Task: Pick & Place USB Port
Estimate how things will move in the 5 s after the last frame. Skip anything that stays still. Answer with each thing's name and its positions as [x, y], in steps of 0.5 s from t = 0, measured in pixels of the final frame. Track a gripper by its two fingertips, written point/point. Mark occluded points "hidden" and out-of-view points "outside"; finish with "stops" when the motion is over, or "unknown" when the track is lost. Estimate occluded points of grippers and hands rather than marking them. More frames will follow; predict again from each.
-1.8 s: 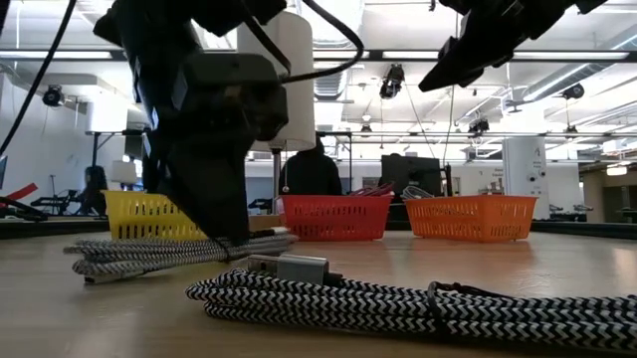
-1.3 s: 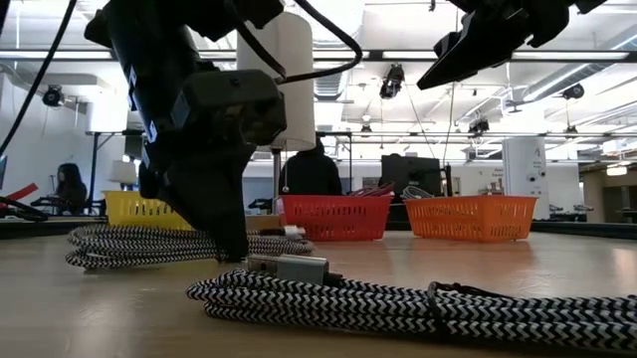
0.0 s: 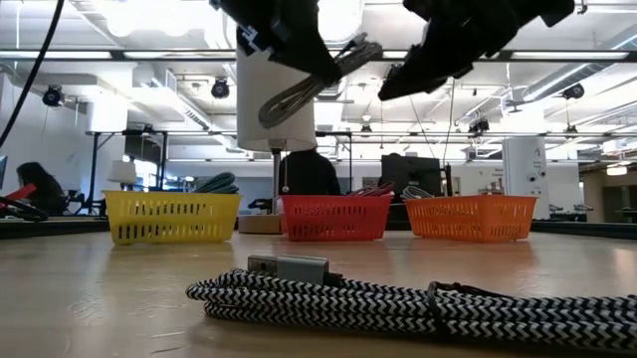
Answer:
black-and-white braided USB cable: [320, 82] [324, 26] [333, 12] [346, 10] [364, 17] [369, 22] [375, 33] [445, 74] [467, 138] [467, 179] [463, 194]
robot's left gripper: [335, 75]/[336, 74] [323, 5]/[324, 4] [345, 0]/outside outside outside outside [372, 0]/outside [351, 57]/[362, 50] [349, 72]/[360, 65] stops
robot's right gripper: [386, 90]/[381, 96] [395, 40]/[390, 50] [394, 15]/[387, 27] [375, 10]/[370, 24] [365, 1]/[361, 14] [363, 5]/[363, 6] [364, 14]/[364, 15] [437, 68]/[437, 69] [465, 137]/[466, 137] [472, 197]/[473, 197] [473, 207]/[474, 207]

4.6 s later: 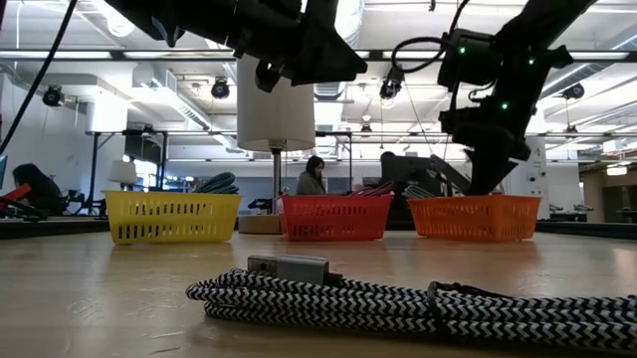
black-and-white braided USB cable: [467, 186] [462, 196] [459, 203] stops
black-and-white braided USB cable: [422, 306] [422, 306] [422, 306] [422, 306] [422, 307] [422, 307] [422, 307] [402, 268] [396, 207] [386, 56] [381, 7]
robot's left gripper: [349, 73]/[360, 66] [349, 73]/[361, 66] [351, 75]/[362, 68] [377, 47]/[374, 25] [359, 38]/[351, 8] [388, 35]/outside [418, 261]/[419, 248] [332, 339]/[322, 342] [366, 201]/[366, 200] [360, 68]/[361, 67] outside
robot's right gripper: [474, 201]/[474, 200] [472, 207]/[474, 206] [445, 180]/[449, 180] [437, 167]/[440, 168] [431, 164]/[434, 165] [438, 170]/[440, 170] [447, 167]/[446, 168] [446, 166]/[446, 167] [443, 148]/[442, 151] [472, 70]/[462, 78] [477, 1]/[460, 15]

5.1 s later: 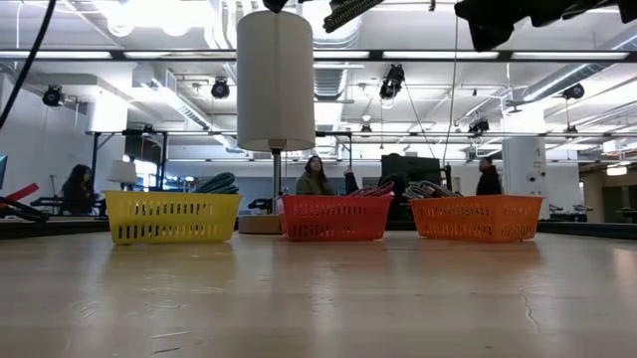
black-and-white braided USB cable: [380, 1] [383, 2] [383, 2] [392, 3] [404, 15] [415, 27] [442, 59] [477, 95] [498, 126] [491, 158] [481, 177]
robot's left gripper: outside outside outside outside outside [390, 0]/outside [387, 9]/outside [383, 19]/[391, 10] [383, 19]/[391, 10] [383, 22]/[390, 14] [379, 31]/[386, 24]
robot's right gripper: outside/[458, 10] outside/[449, 9] outside outside outside outside [446, 2]/[446, 2] [471, 57]/[471, 57] [502, 83]/[502, 83] [488, 127]/[488, 127] [470, 157]/[470, 157]

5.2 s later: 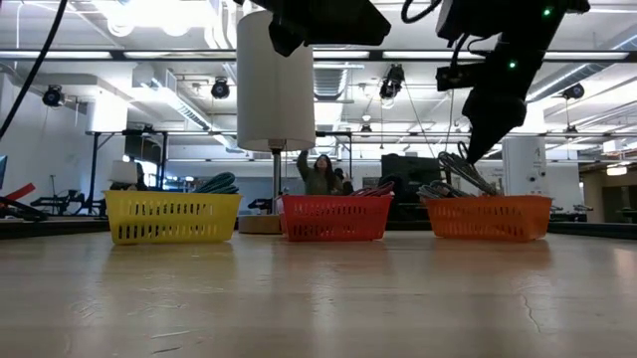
black-and-white braided USB cable: [478, 183] [475, 200] stops
robot's left gripper: [378, 36]/[384, 28] [378, 36]/[384, 28] [377, 36]/[384, 29] outside [262, 13]/[264, 6] [204, 47]/[204, 41] [179, 60]/[178, 54] [170, 51]/[169, 45] [169, 56]/[168, 51] [169, 62]/[168, 57] [169, 62]/[168, 57]
robot's right gripper: [470, 161]/[470, 161] [469, 158]/[470, 155] [459, 117]/[462, 116] [504, 48]/[501, 52] [528, 13]/[520, 21] outside outside outside [597, 5]/[580, 13] [591, 38]/[578, 43] [590, 38]/[578, 43]

